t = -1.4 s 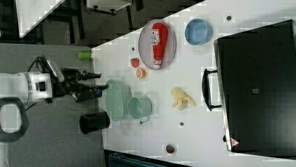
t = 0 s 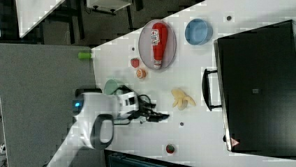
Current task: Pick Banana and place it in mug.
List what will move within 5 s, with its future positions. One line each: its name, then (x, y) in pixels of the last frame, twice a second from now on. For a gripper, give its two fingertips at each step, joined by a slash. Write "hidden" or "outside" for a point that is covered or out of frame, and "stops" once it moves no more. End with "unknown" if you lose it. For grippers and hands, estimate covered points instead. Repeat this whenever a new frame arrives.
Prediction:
yellow peeled toy banana: (182, 99) (182, 99) (181, 99) (179, 100) (176, 101) (157, 104) (121, 107) (109, 110) (104, 114) (106, 116) (122, 115)
black robot gripper: (169, 116)/(163, 115) (179, 104)/(174, 104) (183, 99)/(179, 99) (182, 98)/(179, 99) (182, 98)/(178, 99) (163, 99)/(160, 101) (129, 101)/(125, 103) (116, 105)/(113, 107) (110, 110)/(108, 111) (113, 113)/(111, 114) (128, 114)/(126, 114)

